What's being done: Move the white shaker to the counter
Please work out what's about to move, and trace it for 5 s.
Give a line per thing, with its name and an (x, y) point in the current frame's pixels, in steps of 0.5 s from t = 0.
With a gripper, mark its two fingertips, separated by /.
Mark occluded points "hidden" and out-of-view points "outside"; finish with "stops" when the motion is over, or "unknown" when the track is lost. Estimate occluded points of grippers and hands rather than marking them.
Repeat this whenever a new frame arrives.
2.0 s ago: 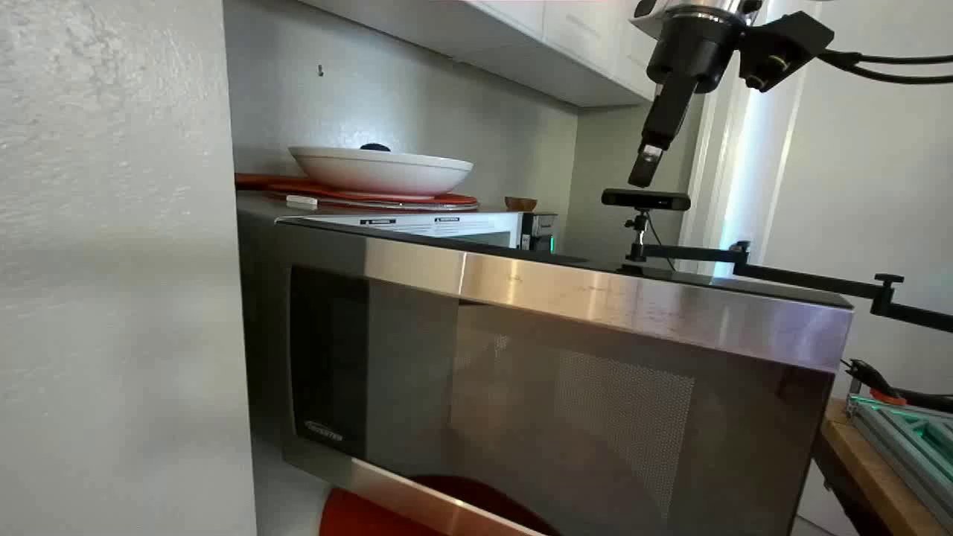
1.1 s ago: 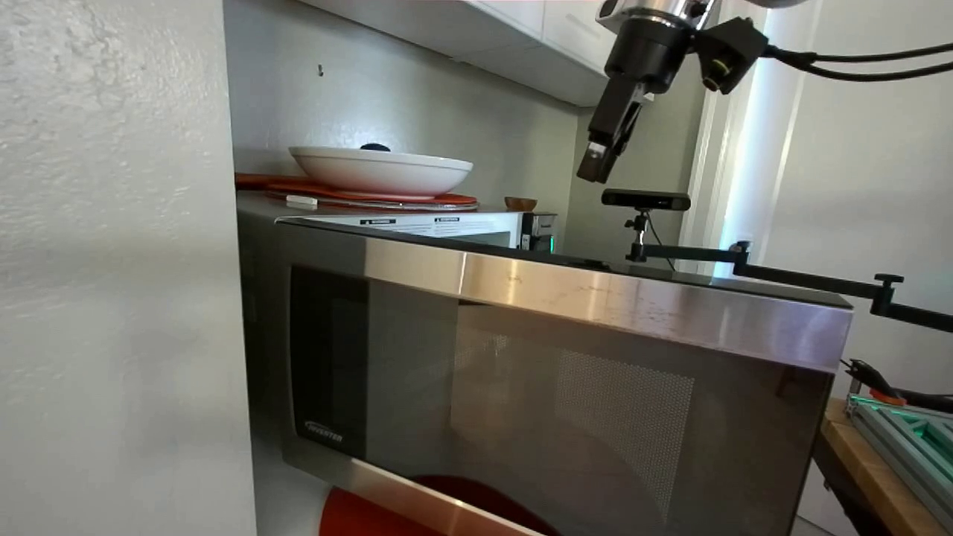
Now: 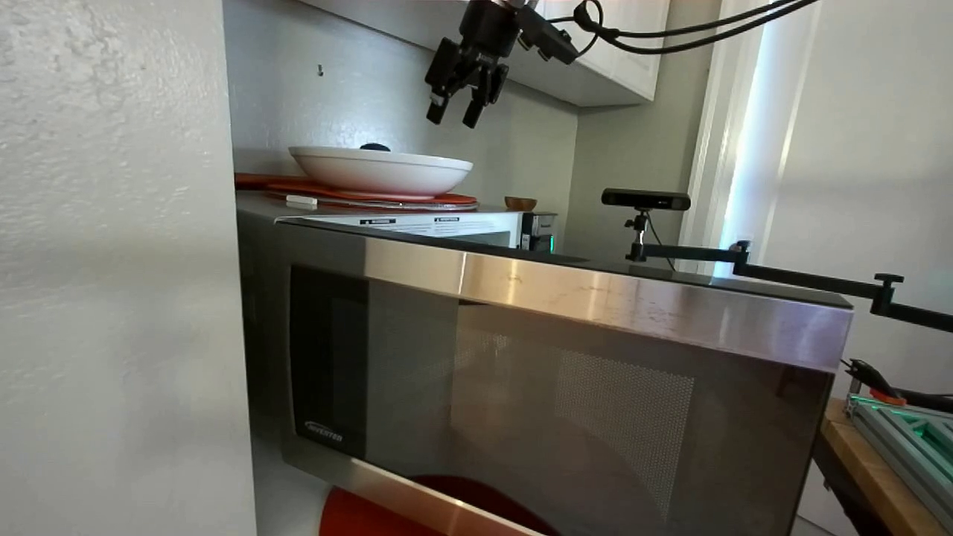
white scrub brush with dark cap (shaker): (372, 168) (372, 168) (372, 168) (372, 168) (372, 168) (372, 168) (372, 167) (373, 129) (395, 80) (449, 71) (506, 80)
gripper: (466, 126)/(434, 123) (437, 128)/(403, 127) (415, 139)/(380, 139) (402, 141)/(365, 141) (395, 147)/(357, 146) (395, 152)/(357, 152) (386, 156)/(361, 157) (381, 124)/(355, 122) (401, 51)/(373, 41) (447, 34)/(416, 21) (522, 63)/(493, 56)

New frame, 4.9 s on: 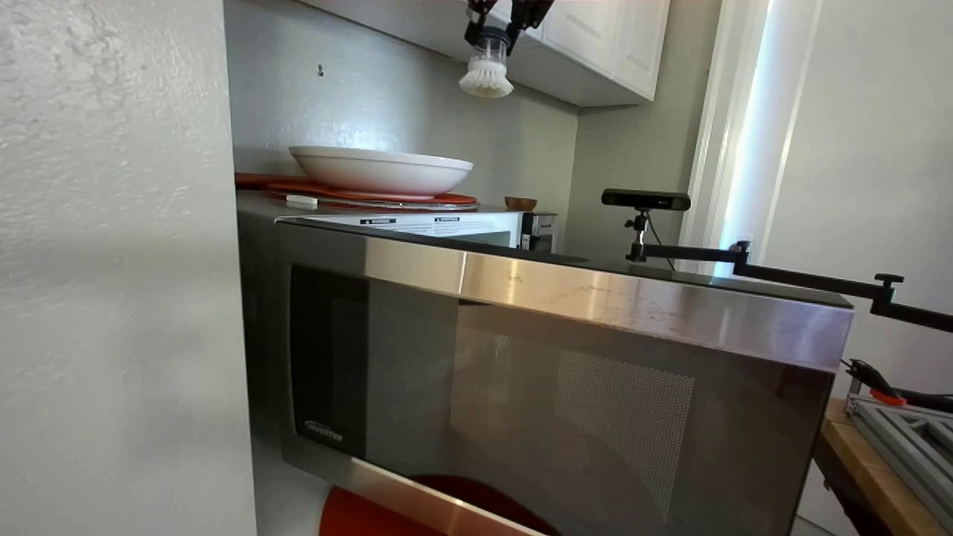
white scrub brush with dark cap (shaker): (488, 64) (552, 124) (585, 194) hidden hidden hidden hidden hidden hidden hidden hidden
gripper: (503, 52)/(473, 44) (562, 110)/(534, 109) (595, 178)/(568, 181) (615, 229)/(586, 231) (625, 258)/(597, 259) (629, 292)/(600, 294) (623, 316)/(595, 318) (620, 326)/(592, 328) (618, 335)/(591, 338) (618, 343)/(591, 346) (597, 345)/(570, 349)

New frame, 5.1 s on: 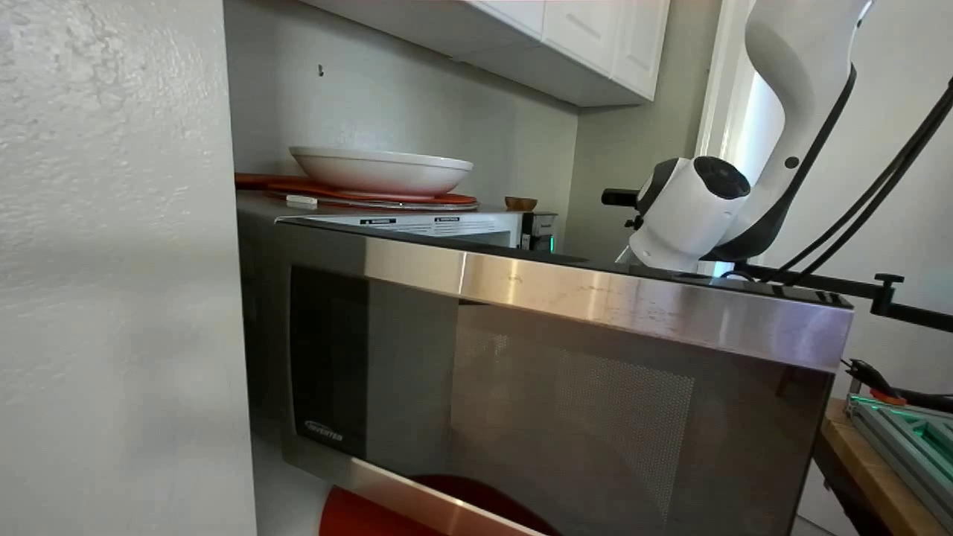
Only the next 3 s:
gripper: (596, 350)/(570, 354) (612, 366)/(588, 373) (618, 367)/(593, 377) (615, 340)/(582, 353) (646, 359)/(615, 377) (633, 347)/(600, 365) (621, 287)/(588, 301)

